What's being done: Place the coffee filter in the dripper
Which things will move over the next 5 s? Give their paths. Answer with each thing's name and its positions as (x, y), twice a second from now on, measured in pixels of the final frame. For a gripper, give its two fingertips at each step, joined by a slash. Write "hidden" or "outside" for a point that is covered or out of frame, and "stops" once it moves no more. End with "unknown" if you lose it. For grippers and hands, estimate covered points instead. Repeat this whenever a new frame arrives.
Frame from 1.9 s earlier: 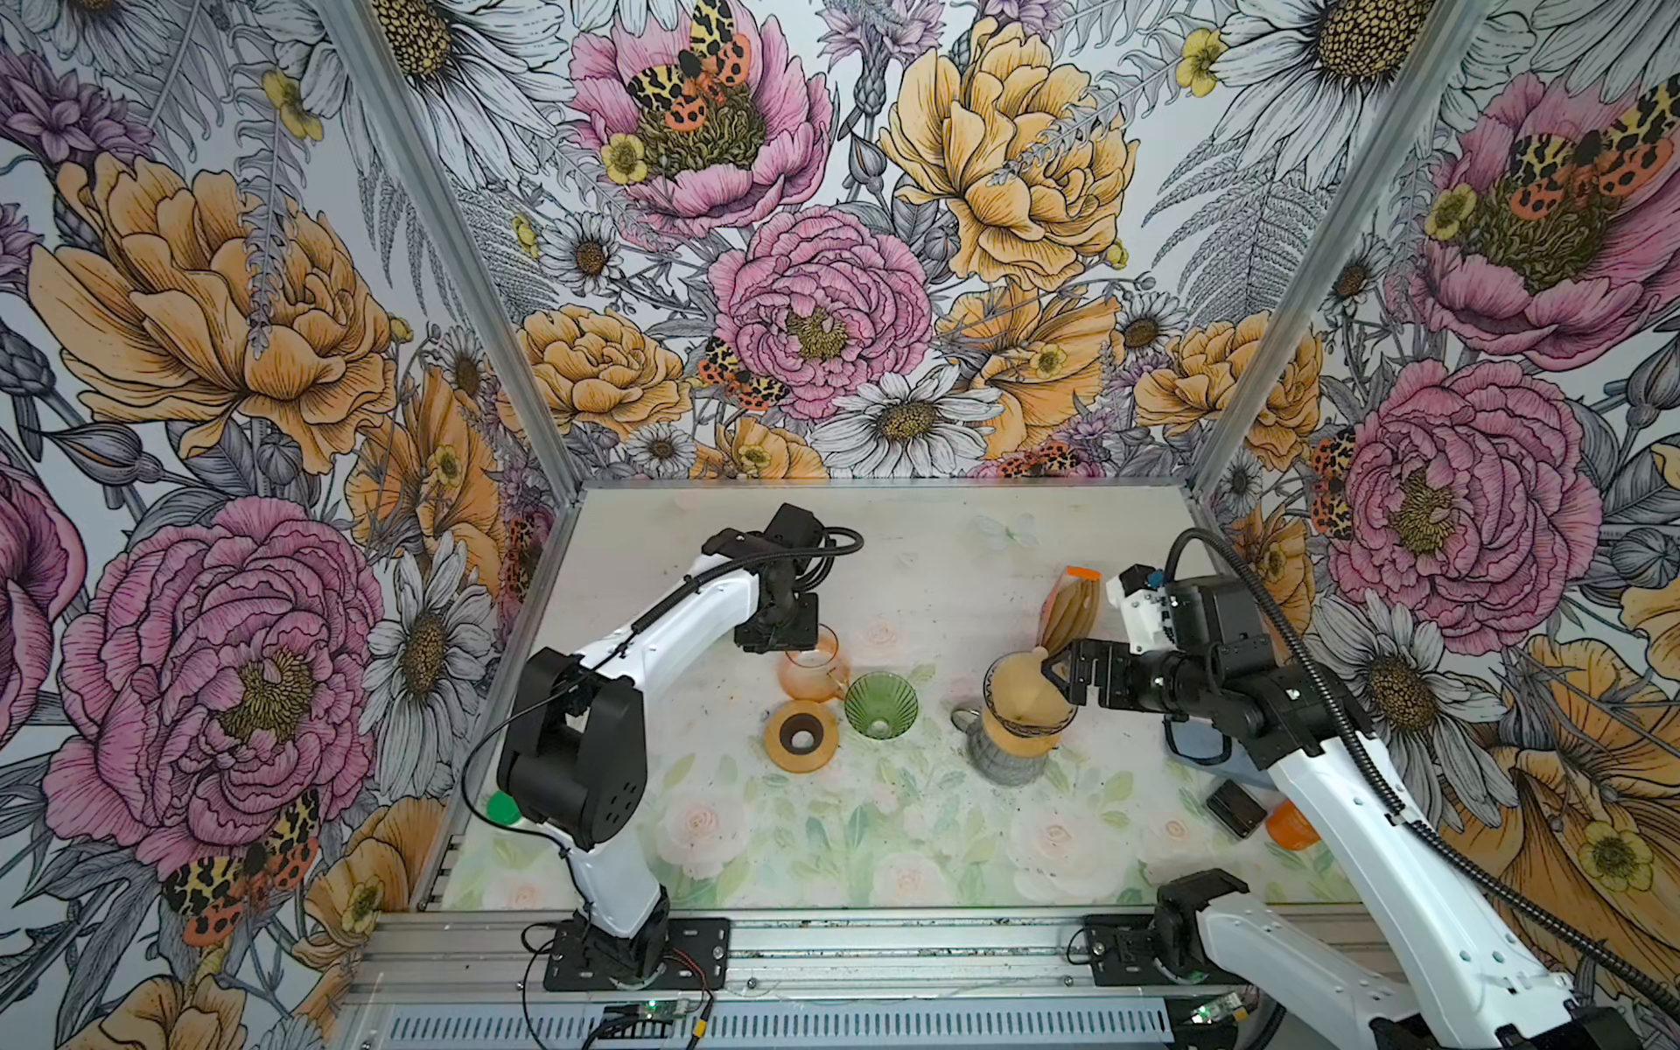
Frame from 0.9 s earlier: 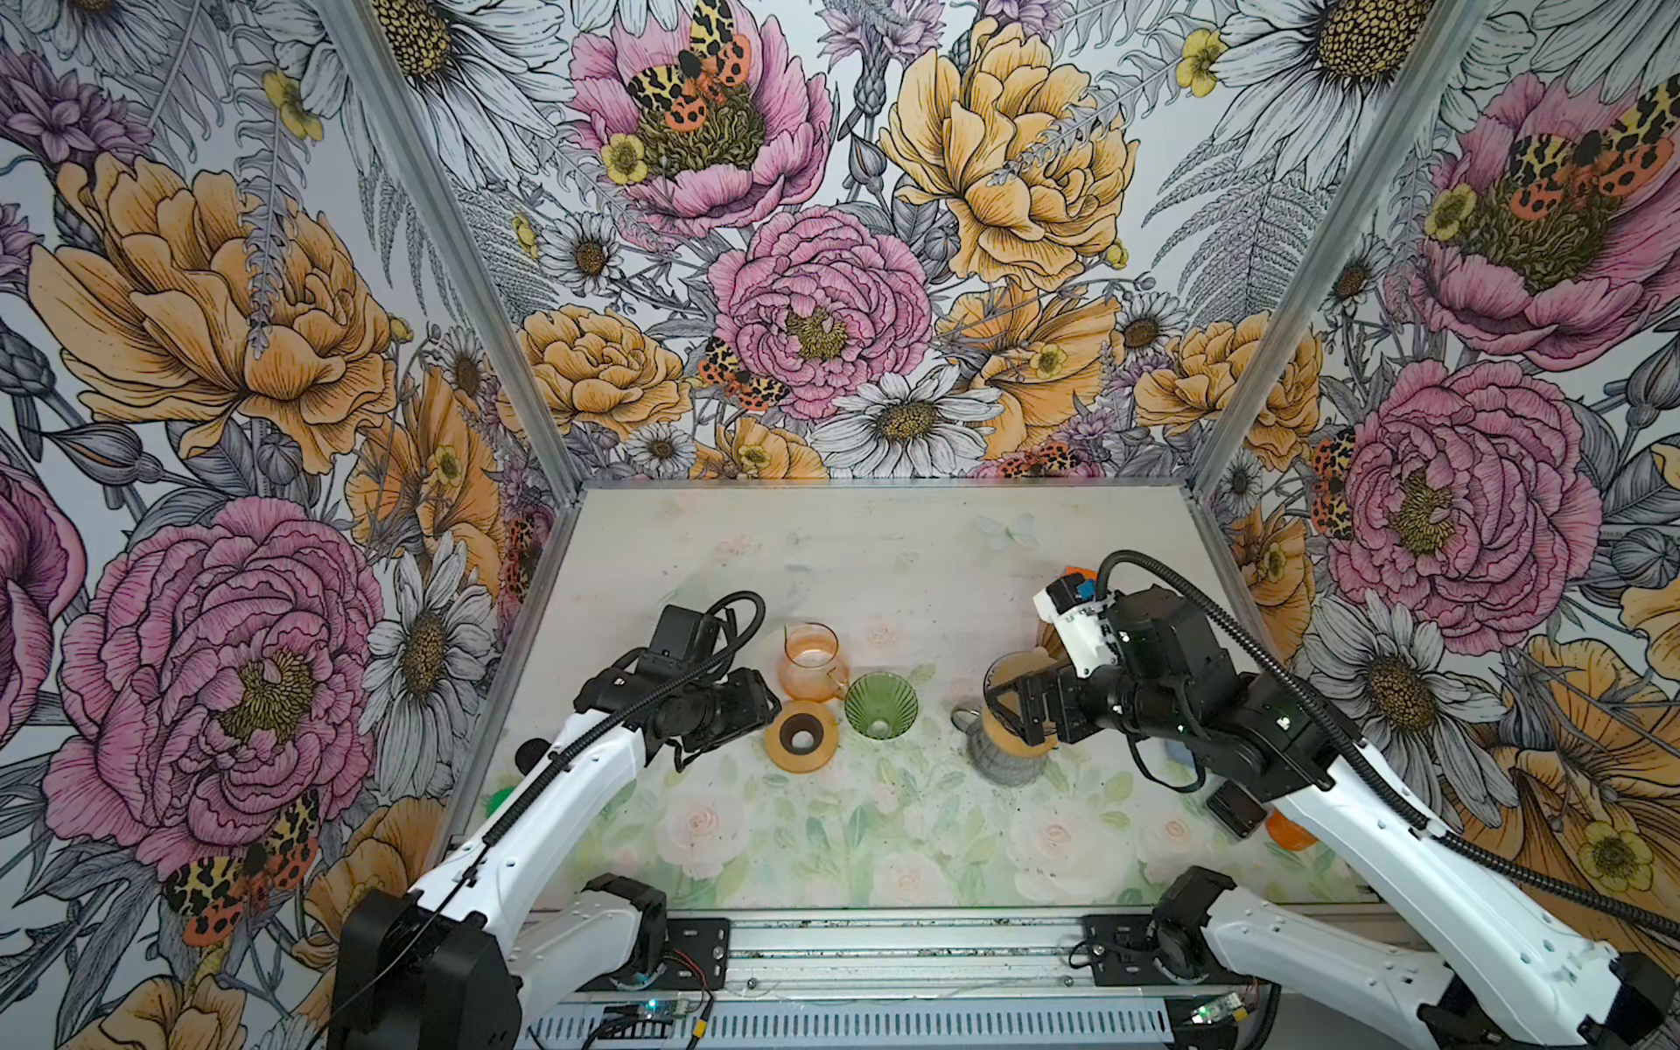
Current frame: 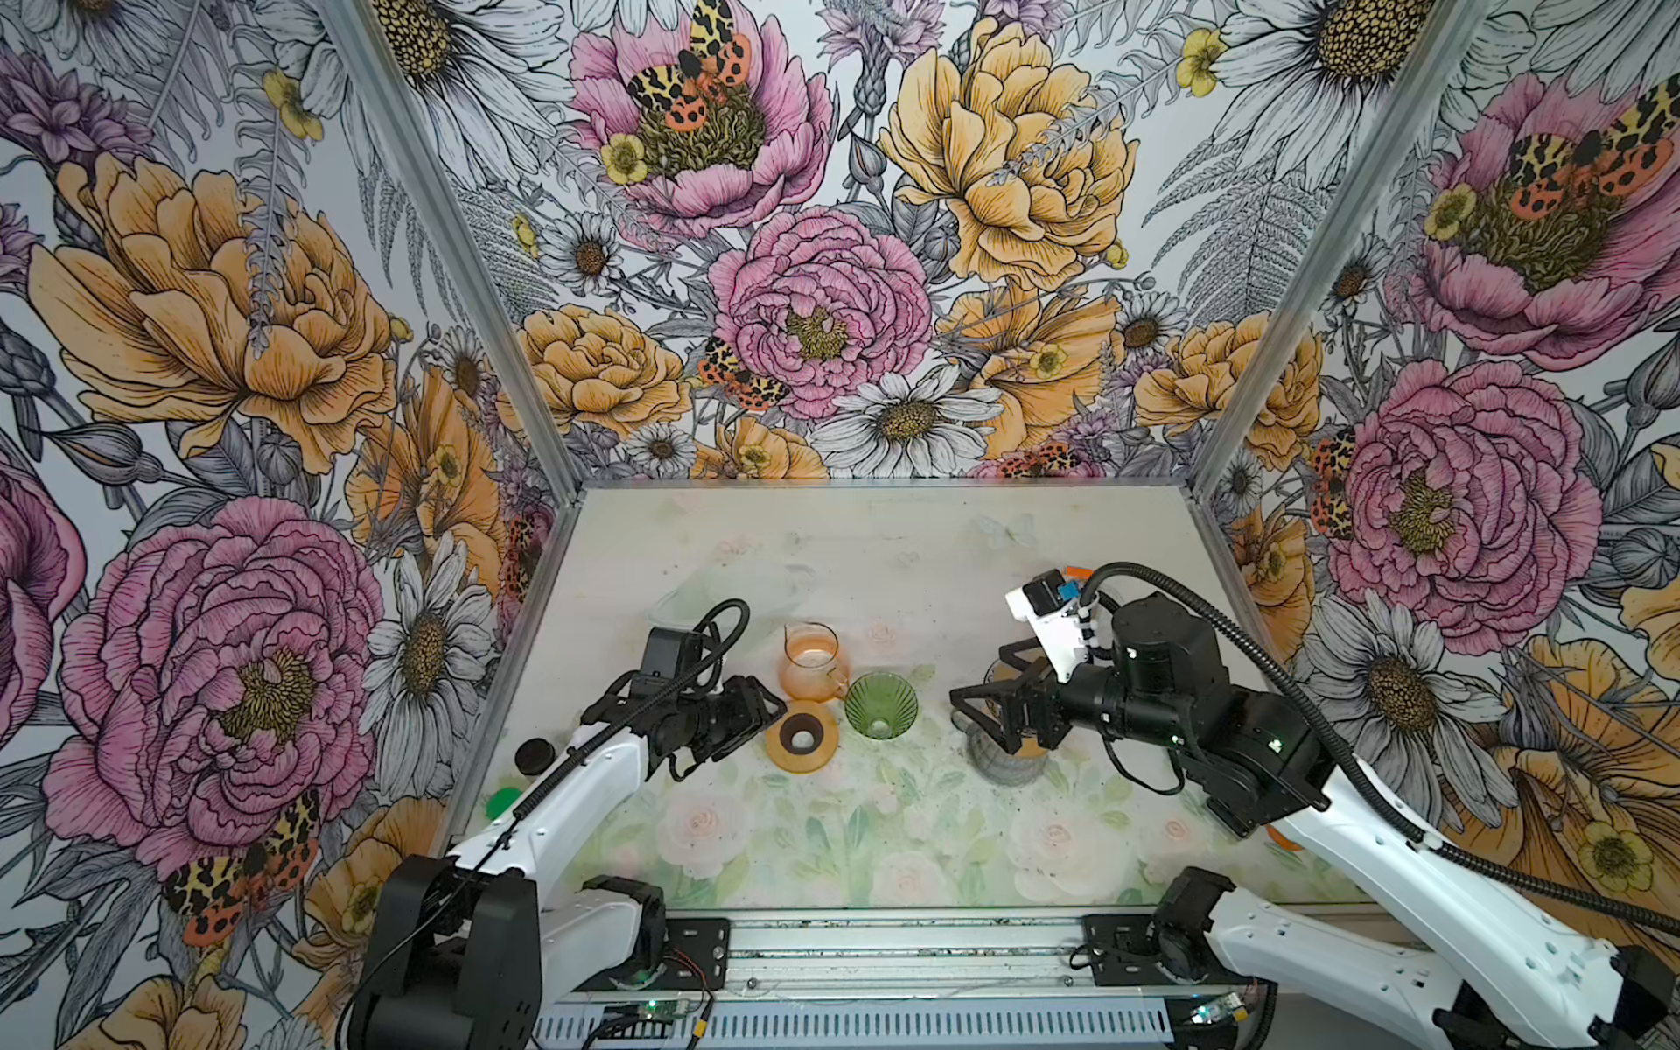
robot's left gripper: (756, 729)/(784, 708) (760, 755)/(791, 734) (767, 747)/(798, 728) (772, 744)/(802, 725) (782, 735)/(799, 723) (785, 731)/(797, 722) (787, 714)/(795, 708) (789, 713)/(797, 707) (798, 711)/(806, 706) (794, 711)/(813, 702) (770, 746)/(799, 728)

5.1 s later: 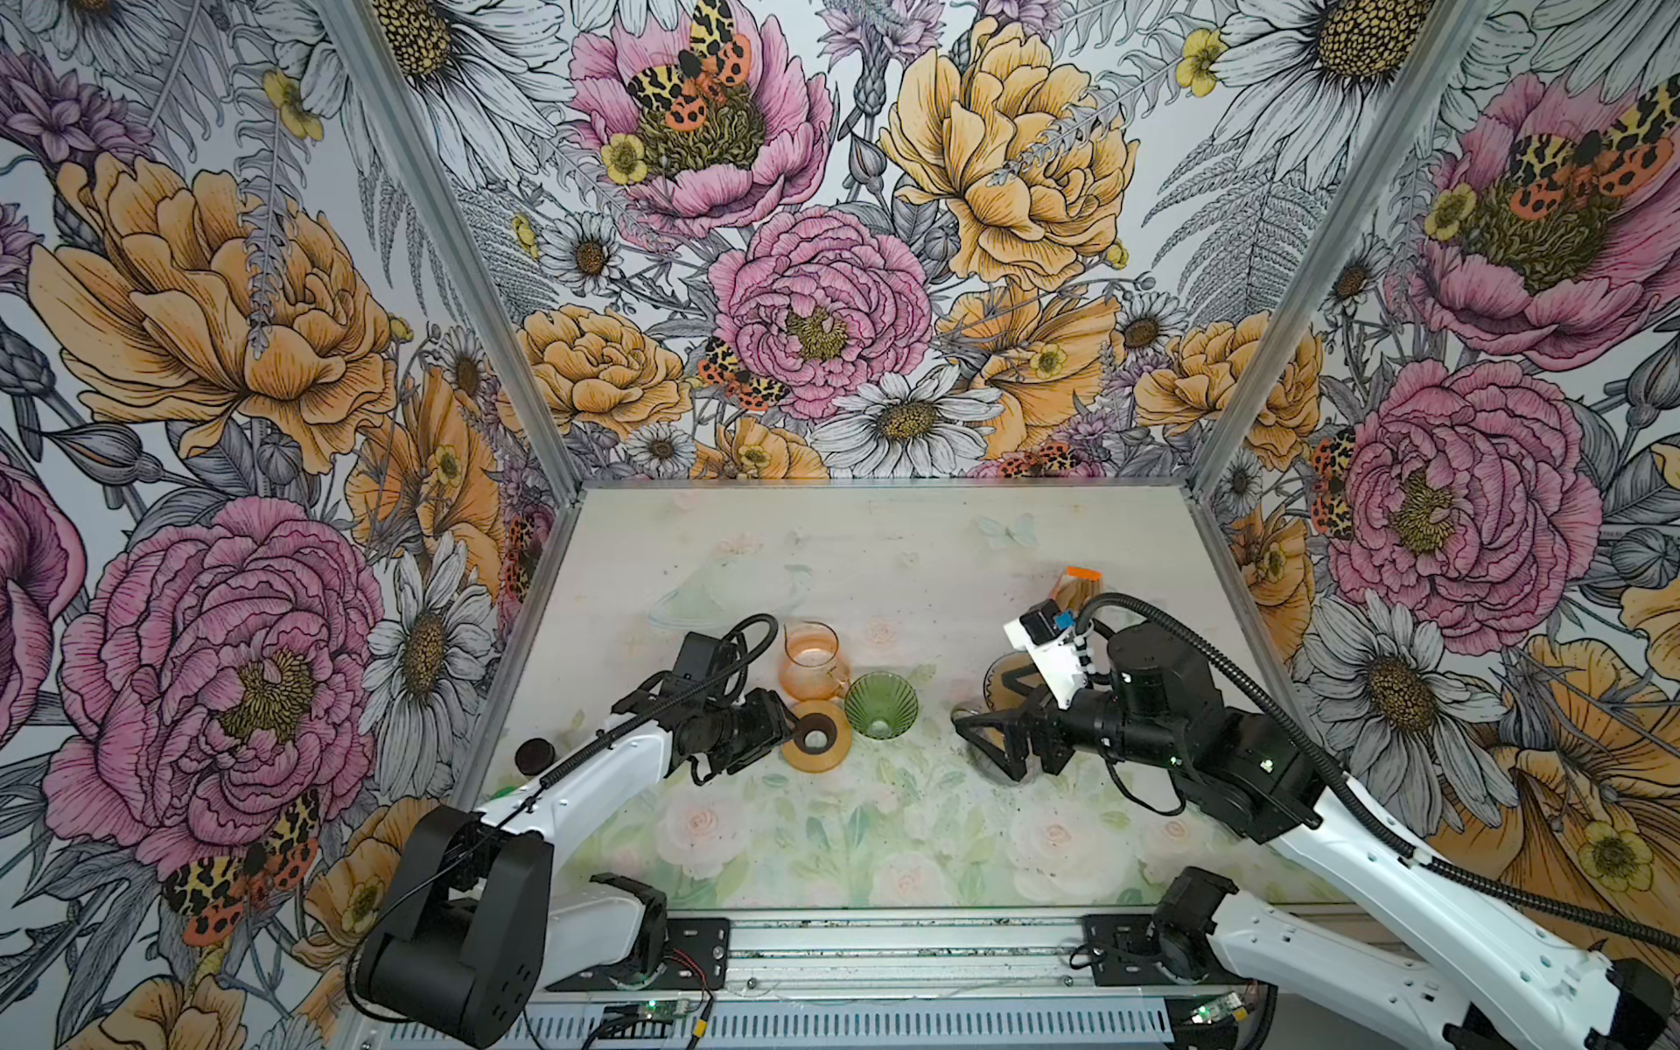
wooden ring dripper holder: (814, 735) (814, 735) (814, 735) (823, 731) (821, 726) (800, 733) (777, 743) (774, 740) (777, 740) (782, 688) (814, 638)
robot's left gripper: (769, 746)/(800, 727) (777, 746)/(803, 728) (785, 744)/(801, 730) (793, 725)/(802, 715) (799, 719)/(805, 714) (780, 716)/(788, 712) (768, 720)/(777, 719) (763, 719)/(776, 717) (772, 722)/(781, 721) (766, 676)/(774, 672) (794, 632)/(799, 627)

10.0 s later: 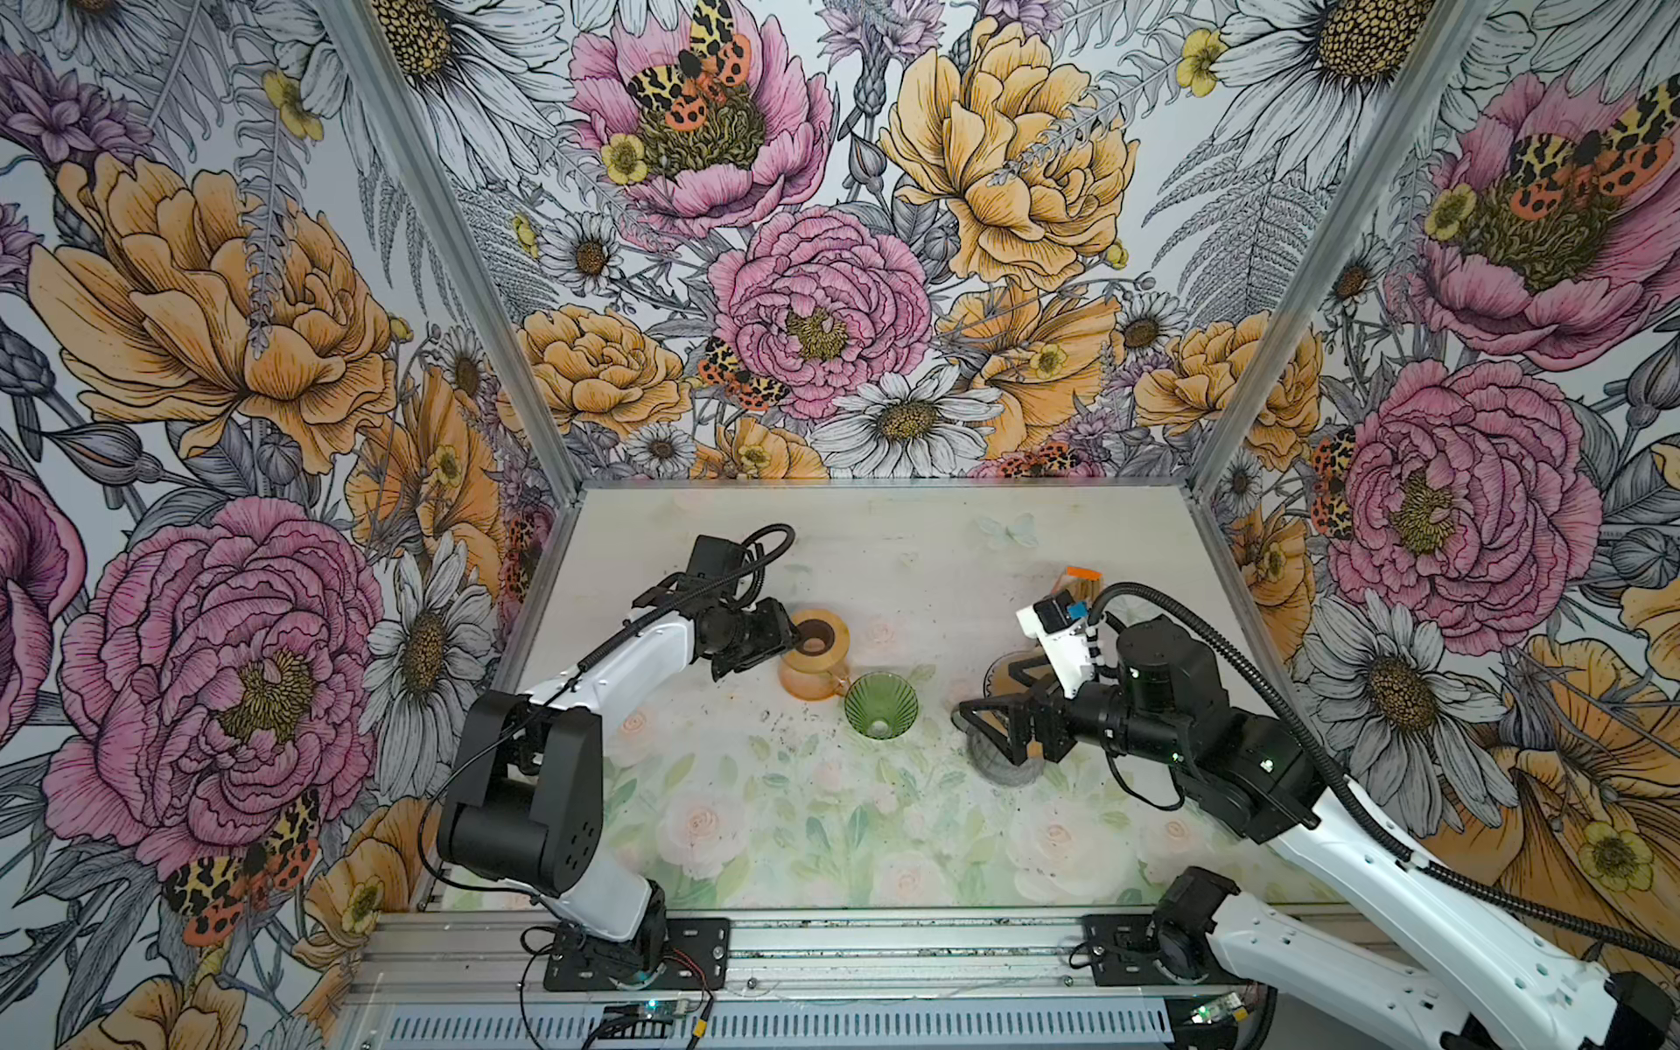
green glass dripper: (882, 703) (882, 703) (882, 703) (882, 703) (882, 703) (882, 703) (882, 703) (885, 703) (887, 701) (886, 686) (868, 663)
robot's left gripper: (773, 650)/(800, 638) (768, 646)/(798, 632) (797, 665)/(832, 656) (823, 699)/(862, 690) (834, 708)/(870, 699) (842, 713)/(865, 706) (849, 713)/(867, 707) (855, 713)/(866, 710) (858, 715)/(866, 713) (860, 718)/(865, 717) (830, 650)/(834, 649)

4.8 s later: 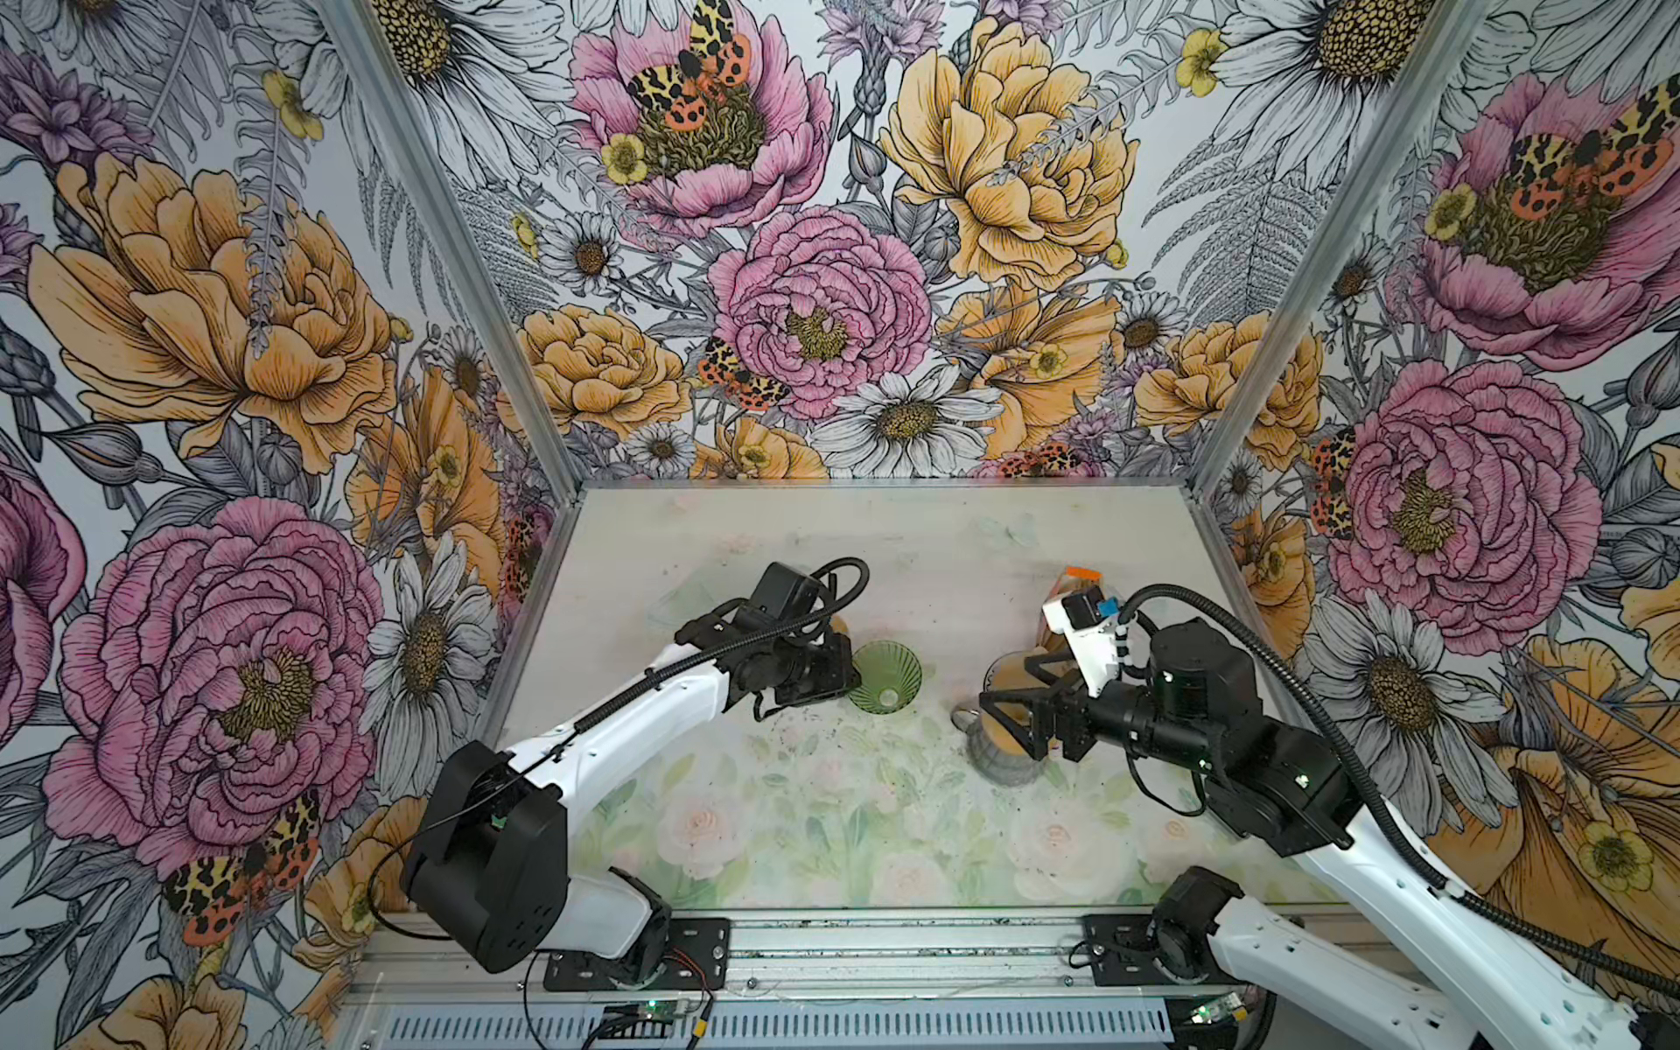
green glass dripper: (885, 677) (844, 642) (803, 606) (811, 609) stops
robot's left gripper: (855, 682)/(860, 681) (784, 626)/(789, 624) (773, 617)/(778, 615) (782, 616)/(786, 614) (785, 618)/(789, 617) (784, 622)/(788, 620) (784, 623)/(788, 621) (785, 624)/(790, 623) (783, 623)/(794, 619) (775, 622)/(798, 614) (752, 599)/(791, 587)
robot's right gripper: (982, 697)/(1025, 664) (992, 687)/(1034, 652) (990, 687)/(1033, 652) (989, 689)/(1032, 654) (989, 691)/(1031, 656) (989, 692)/(1031, 657) (988, 693)/(1030, 658) (988, 694)/(1030, 659) (988, 693)/(1030, 659) (988, 688)/(1037, 655) (1025, 626)/(1089, 623)

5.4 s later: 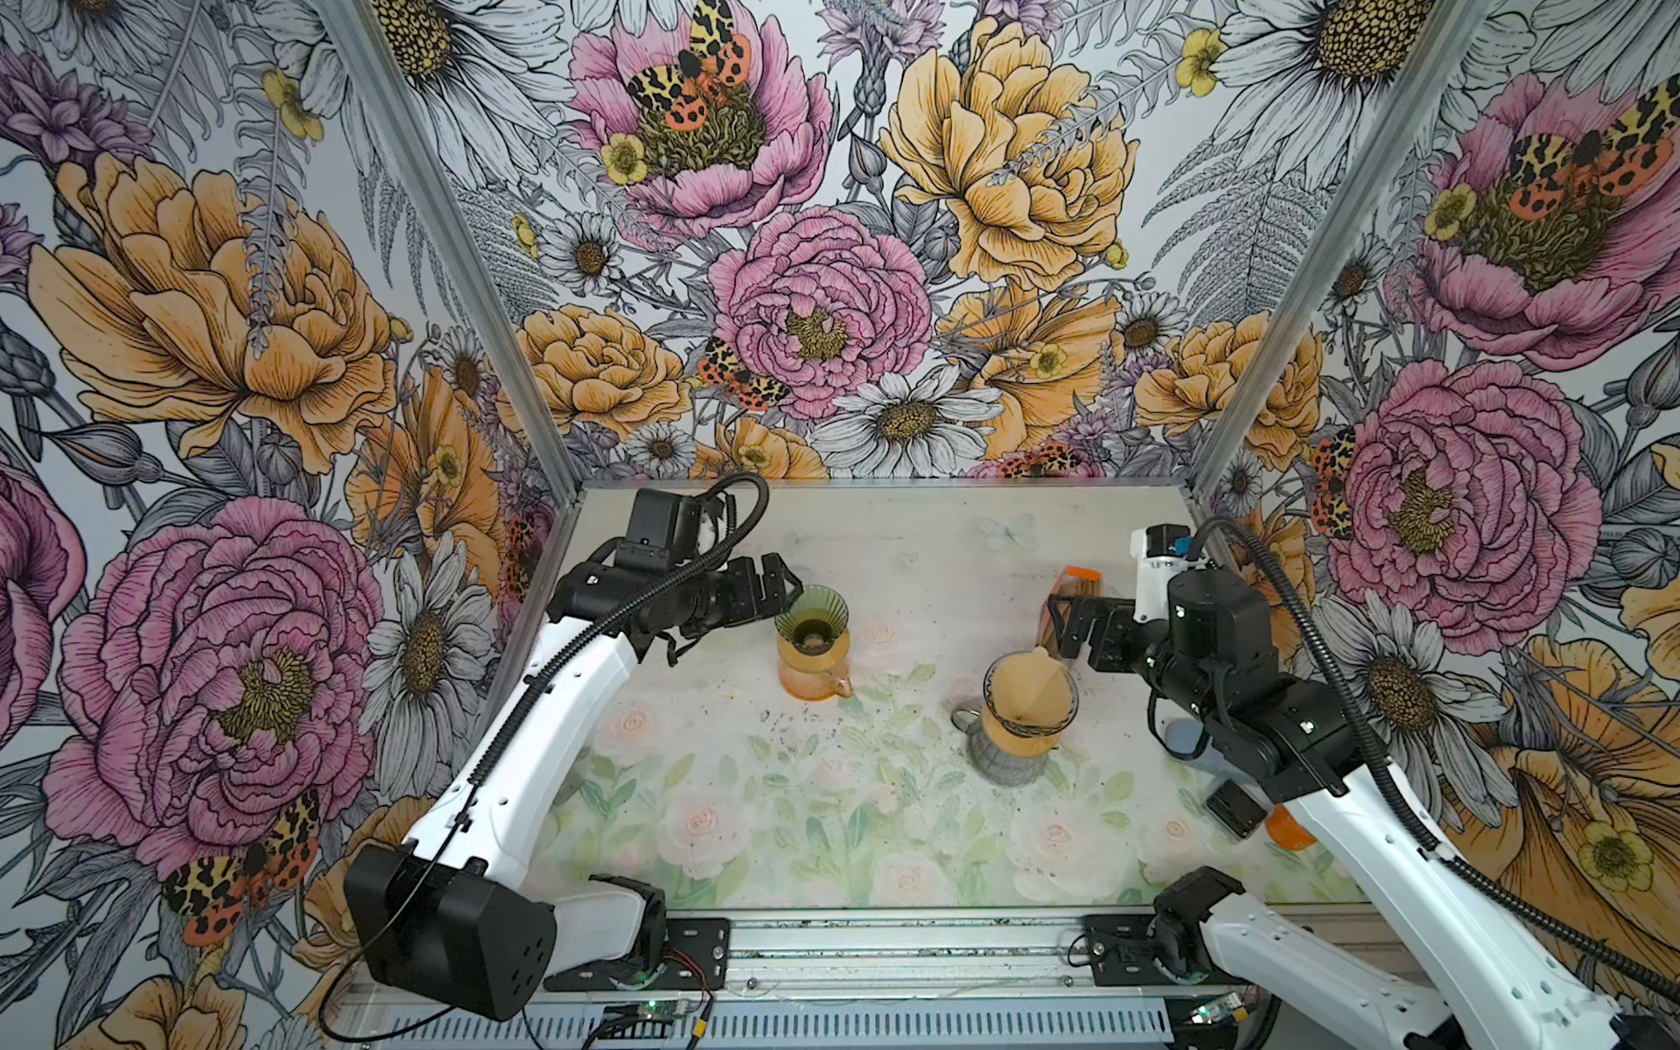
robot's left gripper: (738, 607)/(801, 589) (783, 611)/(839, 606) (840, 621)/(894, 629) (848, 622)/(904, 628) stops
robot's right gripper: (1053, 598)/(1126, 605) (1105, 567)/(1147, 581) (1104, 572)/(1126, 583) (1082, 584)/(1095, 592) (1072, 595)/(1083, 601) (1070, 598)/(1078, 602) (1070, 601)/(1073, 602) (1082, 580)/(1083, 581) (1081, 585)/(1083, 585) (1066, 609)/(1067, 610) (1067, 603)/(1068, 604)

